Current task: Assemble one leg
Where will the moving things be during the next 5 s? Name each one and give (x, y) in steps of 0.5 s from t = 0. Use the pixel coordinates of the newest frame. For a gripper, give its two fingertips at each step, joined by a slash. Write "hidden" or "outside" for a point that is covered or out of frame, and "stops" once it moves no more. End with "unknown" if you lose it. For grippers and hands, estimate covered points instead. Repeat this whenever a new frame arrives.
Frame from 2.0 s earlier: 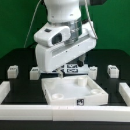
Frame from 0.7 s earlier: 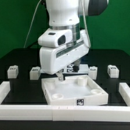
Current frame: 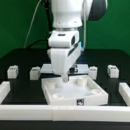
white square tabletop: (73, 91) (73, 91) (73, 91) (71, 91) (69, 91) (71, 91) (86, 93) (98, 94) stops
gripper: (66, 81)/(71, 74) (62, 85)/(61, 77) (66, 85)/(64, 77) (65, 84)/(64, 79) (64, 81)/(64, 81) (68, 82)/(68, 81) (89, 84)/(89, 83) (93, 86)/(93, 85) (93, 89)/(92, 83) (93, 91)/(91, 82) (95, 78)/(95, 71)

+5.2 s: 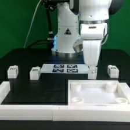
white table leg with tags: (113, 71) (113, 71) (113, 71) (113, 71) (113, 71) (113, 71) (113, 71) (113, 71) (112, 71) (112, 69) (114, 66)
gripper: (93, 74)/(95, 67) (91, 74)/(98, 67) (94, 71)/(111, 68) (100, 69)/(118, 67) (100, 67)/(118, 66) (104, 66)/(120, 67) (105, 68)/(121, 68) (103, 70)/(119, 70) (108, 70)/(115, 70) (108, 70)/(115, 70) (110, 63)/(118, 63)

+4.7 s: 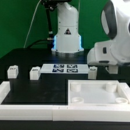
white table leg with tags: (112, 67) (116, 65) (117, 67) (117, 65) (118, 62) (120, 63) (122, 68) (122, 73) (122, 74) (121, 77) (122, 81)
gripper: (108, 65)/(115, 65) (111, 64)/(119, 64) (109, 67)/(117, 66) (112, 65)/(121, 64) (111, 63)/(120, 62) (115, 66)/(124, 64) (113, 69)/(123, 67) (116, 74)/(125, 73) (114, 75)/(124, 74) (113, 78)/(123, 76) (115, 83)/(125, 81)

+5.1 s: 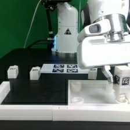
white table leg with tags: (122, 82) (122, 84) (123, 88) stops
gripper: (115, 83)/(125, 82) (115, 85)/(125, 84) (115, 89)/(125, 88) (115, 90)/(126, 88) (109, 90)/outside (109, 76)/outside (113, 78)/outside (114, 79)/outside (113, 82)/outside (117, 81)/(128, 79) (116, 81)/(128, 81)

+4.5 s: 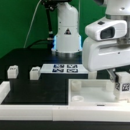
gripper: (117, 81)/(128, 79) (116, 81)/(128, 81) (121, 80)/outside (116, 79)/outside (111, 83)/outside (110, 86)/outside (115, 84)/(125, 82) (117, 83)/(129, 85) (121, 83)/(129, 86) (114, 80)/outside (113, 84)/outside

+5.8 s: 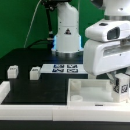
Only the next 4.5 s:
gripper: (117, 84)/(125, 82) (115, 84)/(127, 83) (119, 82)/(129, 85) (120, 81)/(128, 85) (114, 80)/outside (112, 82)/outside (117, 82)/outside (118, 82)/outside (117, 81)/(128, 84) (119, 80)/(125, 85)

